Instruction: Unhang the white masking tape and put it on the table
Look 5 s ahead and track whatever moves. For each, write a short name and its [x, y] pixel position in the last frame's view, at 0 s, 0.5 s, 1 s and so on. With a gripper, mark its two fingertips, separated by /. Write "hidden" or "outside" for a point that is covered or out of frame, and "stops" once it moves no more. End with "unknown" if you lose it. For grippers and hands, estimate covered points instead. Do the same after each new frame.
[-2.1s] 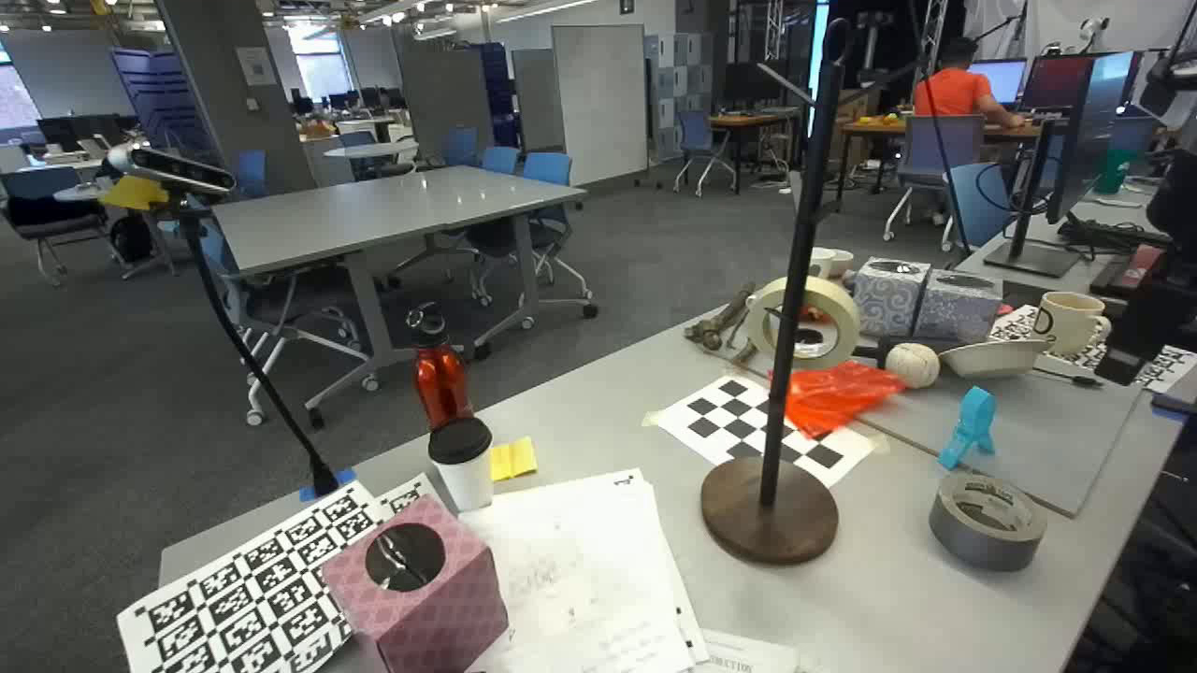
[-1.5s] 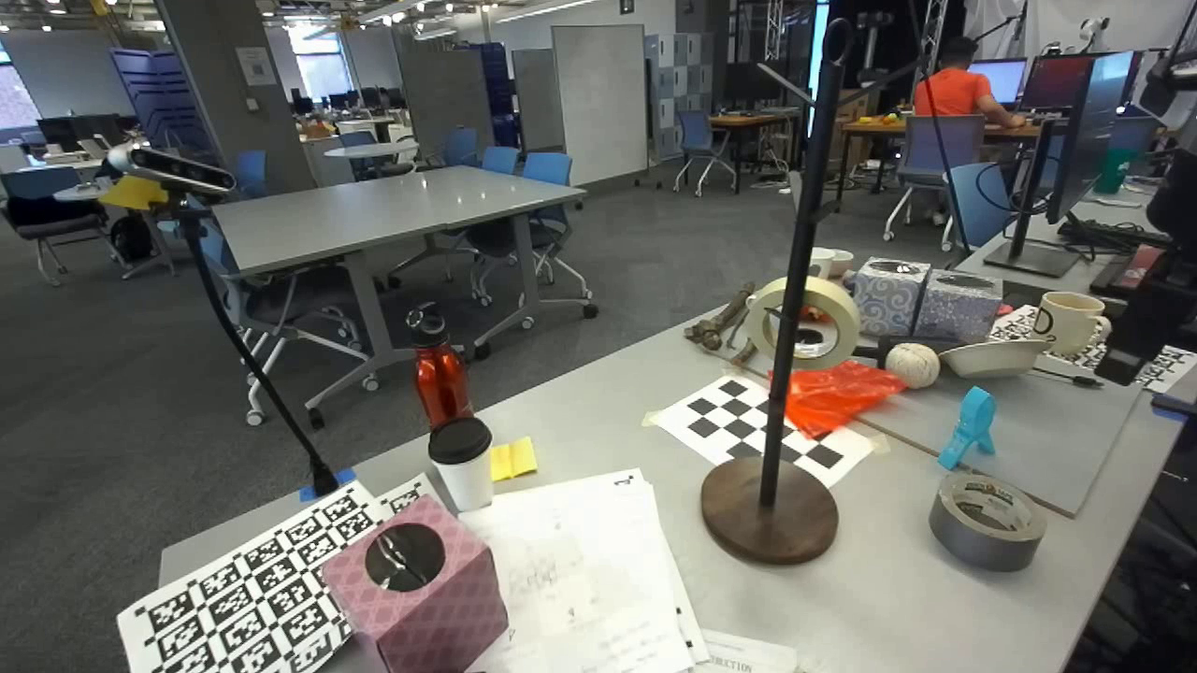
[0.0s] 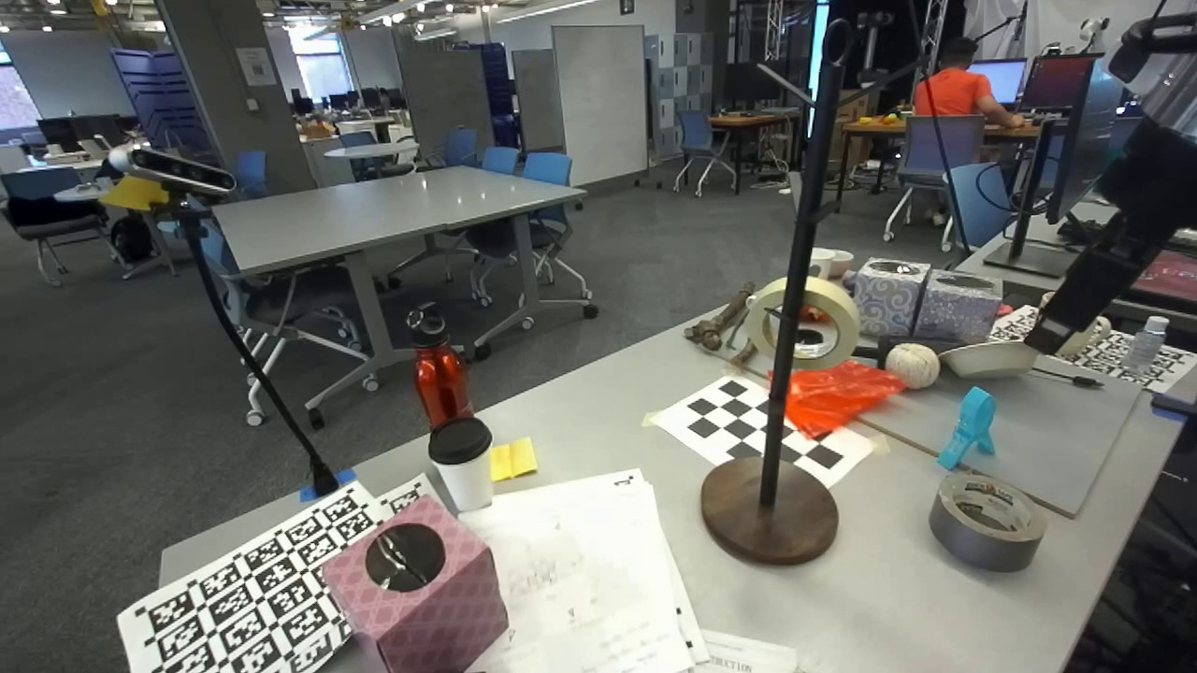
gripper: [1079, 294]/[1040, 343] [1078, 293]/[1039, 343] [1026, 274]/[991, 329] [1004, 273]/[969, 325] [989, 282]/[954, 334] [935, 291]/[905, 340] [906, 287]/[877, 334] [888, 294]/[861, 341] [868, 311]/[853, 338] [861, 318]/[852, 332] [862, 311]/[853, 325]

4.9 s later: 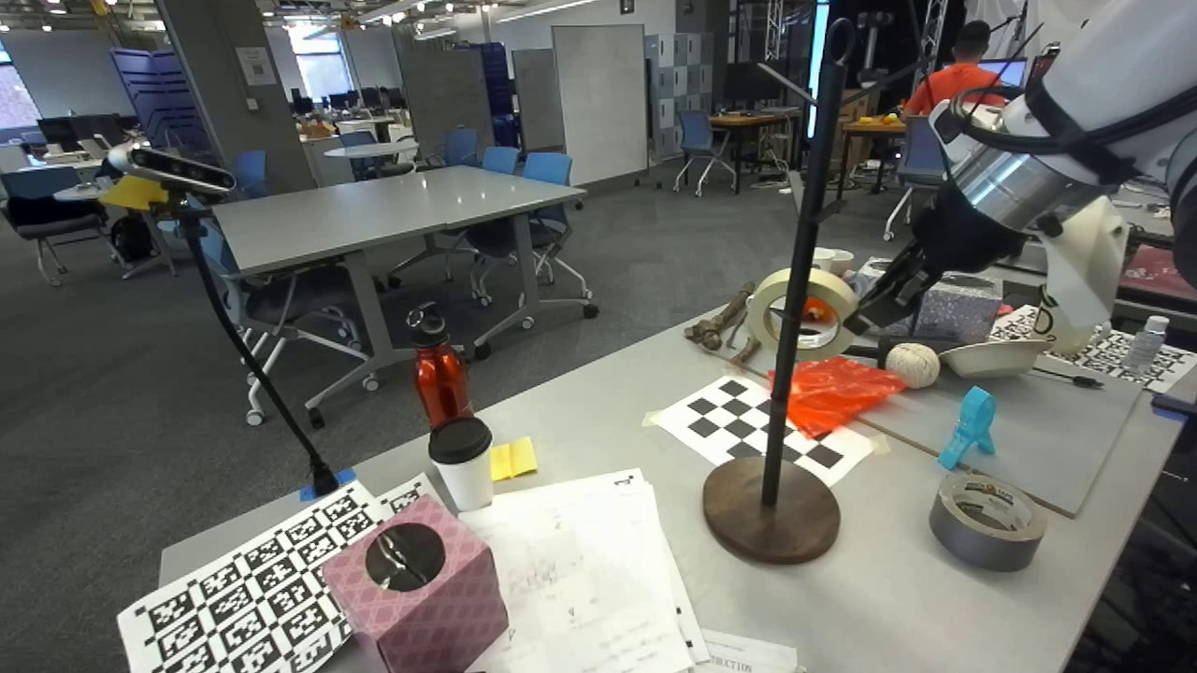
white masking tape roll: [802, 312] [815, 282] [824, 265] [836, 283] [855, 325] [866, 364] [860, 396] [861, 438] [870, 479] [856, 537] [881, 569]
gripper: [861, 314]/[852, 328] [872, 279]/[863, 292] [880, 263]/[871, 277] [886, 267]/[876, 281] [910, 312]/[900, 325] [923, 355]/[914, 369] [915, 397]/[905, 411] [920, 436]/[910, 449] [930, 475]/[923, 489] [916, 538]/[912, 554] [956, 556]/[952, 569]

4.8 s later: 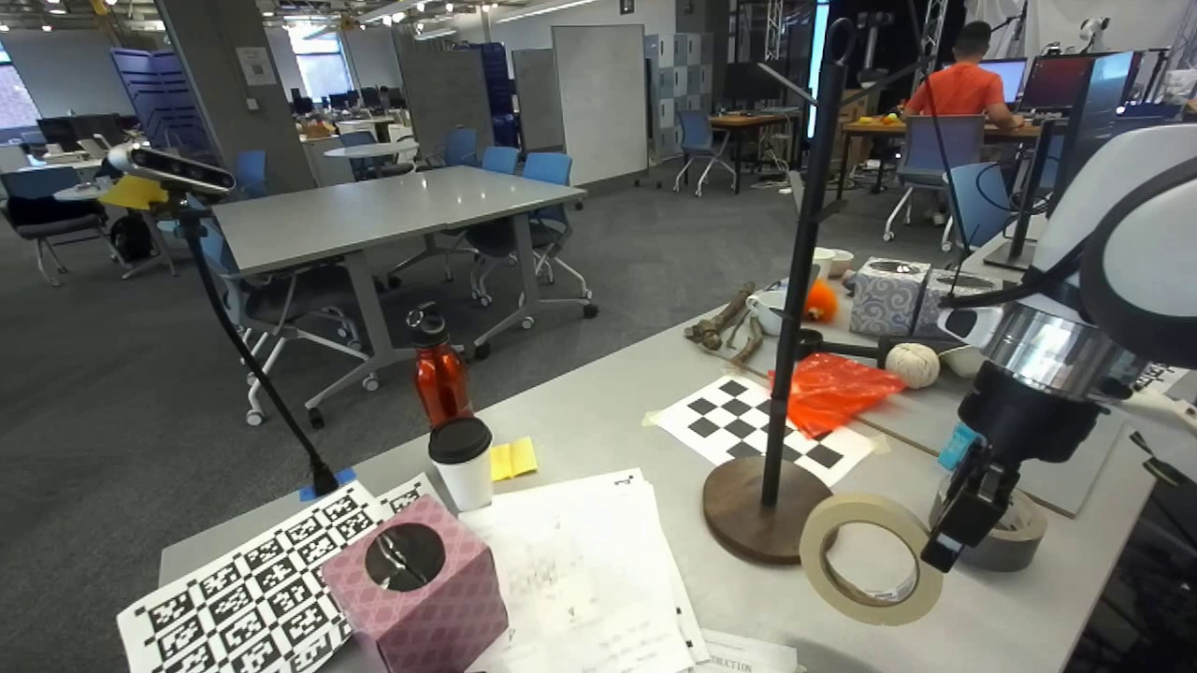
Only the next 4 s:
white masking tape roll: [872, 559] [896, 585] [894, 584] [909, 611] [918, 629] [910, 623] stops
gripper: [939, 548]/[935, 562] [966, 569]/[962, 582] [959, 574]/[954, 590] [968, 540]/[954, 580] [949, 485]/[935, 531] [926, 395]/[901, 435] [918, 335]/[885, 372] [920, 324]/[885, 362] [920, 325]/[885, 364]

